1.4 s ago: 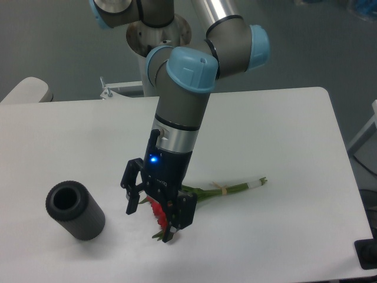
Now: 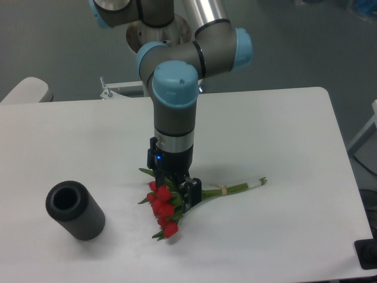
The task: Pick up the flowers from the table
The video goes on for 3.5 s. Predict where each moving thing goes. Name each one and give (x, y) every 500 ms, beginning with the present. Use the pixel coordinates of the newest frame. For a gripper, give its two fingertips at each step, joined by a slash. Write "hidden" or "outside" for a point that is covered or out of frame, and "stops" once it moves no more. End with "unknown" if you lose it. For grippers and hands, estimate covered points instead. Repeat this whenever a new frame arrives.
red tulip bouquet: (187, 200) (187, 200) (187, 200) (187, 200) (187, 200) (186, 202) (180, 206) (162, 210)
gripper: (186, 207)/(162, 184) (202, 204)/(183, 179) (205, 206)/(188, 181) (202, 203)/(185, 178) (202, 207)/(186, 183) (198, 203)/(190, 191) (198, 202)/(192, 192) (178, 216)/(170, 205)

